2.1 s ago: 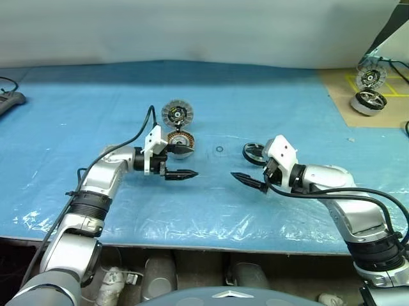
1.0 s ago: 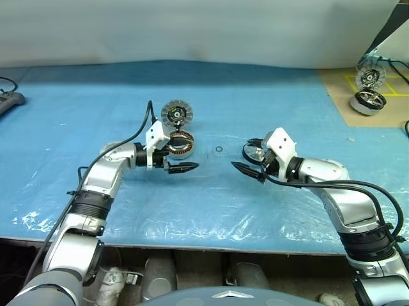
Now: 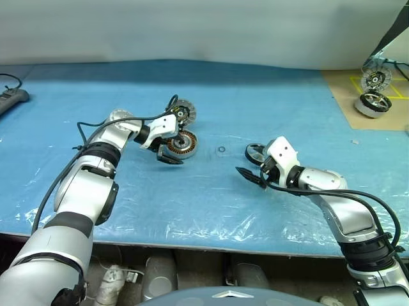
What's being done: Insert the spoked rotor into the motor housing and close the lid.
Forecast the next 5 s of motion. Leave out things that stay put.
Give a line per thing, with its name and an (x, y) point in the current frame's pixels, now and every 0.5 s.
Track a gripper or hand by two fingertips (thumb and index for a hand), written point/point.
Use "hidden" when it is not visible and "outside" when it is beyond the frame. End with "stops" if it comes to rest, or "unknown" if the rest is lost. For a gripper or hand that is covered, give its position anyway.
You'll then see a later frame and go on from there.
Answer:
motor housing with copper coils: (181, 145) (181, 145) (187, 150) (198, 165) (200, 175) (196, 171) (192, 168) stops
round grey motor lid: (181, 113) (181, 113) (189, 118) (203, 132) (206, 141) (205, 138) (204, 138) stops
left gripper: (183, 140)/(183, 163) (184, 142)/(183, 165) (189, 148)/(186, 163) (201, 163)/(196, 180) (202, 171)/(197, 189) (198, 168)/(194, 189) (190, 166)/(187, 191) (182, 170)/(182, 193) (174, 174)/(176, 196) stops
right gripper: (235, 167)/(251, 147) (239, 168)/(256, 149) (240, 169)/(258, 151) (239, 172)/(257, 153) (235, 175)/(252, 155) (234, 175)/(251, 154) (231, 173)/(248, 152) (221, 167)/(237, 148) (212, 161)/(226, 144) (207, 155)/(216, 145) (215, 157)/(219, 152)

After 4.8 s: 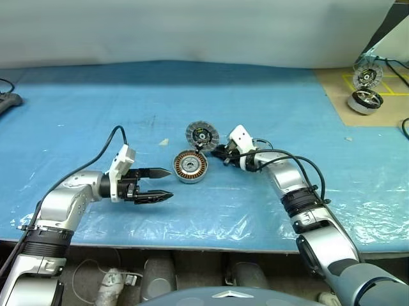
small dark ring washer: (215, 150) (224, 163) (193, 156) (187, 163) (187, 164) stops
right gripper: (211, 153)/(214, 149) (222, 164)/(226, 158) (190, 157)/(193, 152) (183, 165)/(186, 160) (184, 166)/(187, 161) (184, 166)/(187, 161) (184, 164)/(187, 160) (185, 163)/(187, 159) (187, 164)/(189, 160) (188, 166)/(190, 162) (184, 161)/(186, 157)

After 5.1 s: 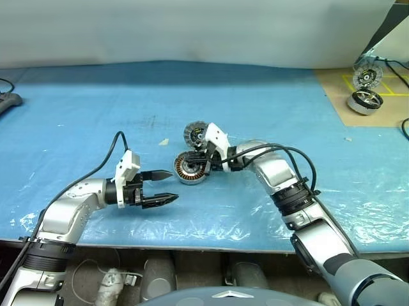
spoked rotor with black rim: (258, 149) (258, 149) (258, 149) (259, 150) (259, 153) (235, 151) (209, 155) (194, 161) stops
left gripper: (174, 174)/(179, 196) (174, 175)/(180, 196) (179, 173)/(185, 196) (183, 172)/(189, 194) (181, 175)/(187, 198) (177, 170)/(183, 191) (174, 166)/(181, 186) (174, 165)/(181, 185) (171, 162)/(177, 181) (165, 164)/(172, 182) (162, 168)/(168, 186)
right gripper: (183, 159)/(185, 156) (190, 163)/(192, 159) (252, 147)/(258, 136) (256, 156)/(261, 141) (256, 157)/(260, 148) (235, 153)/(237, 146) (209, 158)/(212, 150) (193, 164)/(196, 156) stops

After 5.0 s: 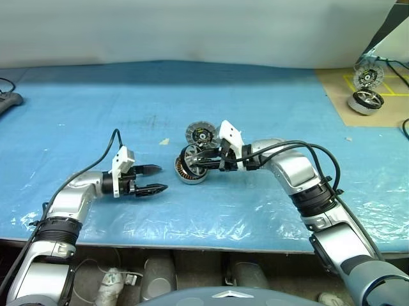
left gripper: (162, 168)/(168, 186) (165, 168)/(171, 185) (166, 165)/(173, 183) (168, 164)/(174, 182) (171, 163)/(177, 181) (171, 165)/(177, 182) (168, 168)/(175, 186) (166, 171)/(172, 189) (171, 170)/(178, 188) (173, 168)/(179, 186) (169, 169)/(176, 186)
right gripper: (192, 164)/(195, 155) (190, 169)/(197, 149) (183, 164)/(191, 145) (187, 169)/(194, 151) (187, 166)/(193, 154) (188, 162)/(192, 155) (189, 163)/(193, 155) (190, 164)/(193, 156) (191, 165)/(196, 152) (187, 163)/(193, 150) (189, 163)/(191, 159)

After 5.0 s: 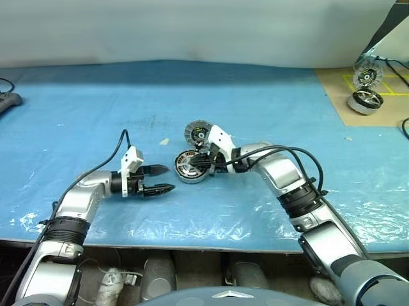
round grey motor lid: (202, 135) (203, 135) (203, 135) (202, 136) (201, 138) (194, 163) (193, 162) (194, 164) (193, 163) (197, 145) (197, 135)
left gripper: (169, 169)/(176, 186) (178, 160)/(185, 178) (173, 159)/(180, 177) (169, 163)/(175, 180) (164, 166)/(171, 184) (170, 162)/(176, 179) (171, 169)/(178, 188) stops
right gripper: (189, 163)/(191, 159) (187, 162)/(190, 158) (197, 140)/(199, 136) (198, 133)/(201, 130) (199, 127)/(202, 124) (193, 157)/(195, 153) (189, 155)/(192, 151) (183, 164)/(192, 141) (186, 164)/(195, 143) (192, 154)/(203, 133) (219, 149)/(233, 135)
human hand: outside outside outside outside outside outside (387, 134)/(378, 127) (160, 148)/(150, 140) (190, 186)/(177, 168) (181, 155)/(176, 143) (196, 128)/(182, 140)

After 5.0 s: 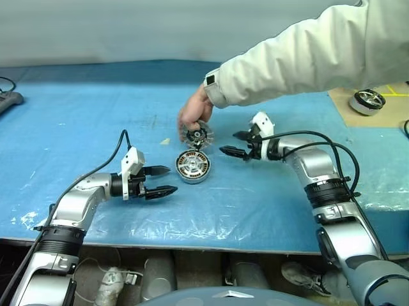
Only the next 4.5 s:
round grey motor lid: (197, 135) (199, 135) (198, 137) (195, 145) (194, 153) (194, 160) (193, 164) stops
left gripper: (171, 170)/(178, 188) (172, 168)/(179, 187) (172, 167)/(179, 186) (172, 167)/(179, 186) (174, 165)/(182, 183) (176, 163)/(184, 181) (172, 162)/(179, 181) (162, 167)/(170, 184) (160, 172)/(167, 189) (164, 176)/(170, 195)
right gripper: (219, 149)/(233, 135) (218, 145)/(232, 132) (213, 132)/(225, 124) (194, 135)/(197, 129) (190, 139)/(194, 132) (187, 144)/(191, 134) (183, 165)/(189, 144) (185, 170)/(190, 148) (186, 174)/(190, 152) (185, 171)/(190, 152)
human hand: (196, 128)/(182, 140) (233, 141)/(216, 141) (383, 182)/(376, 172) outside outside outside outside outside outside outside

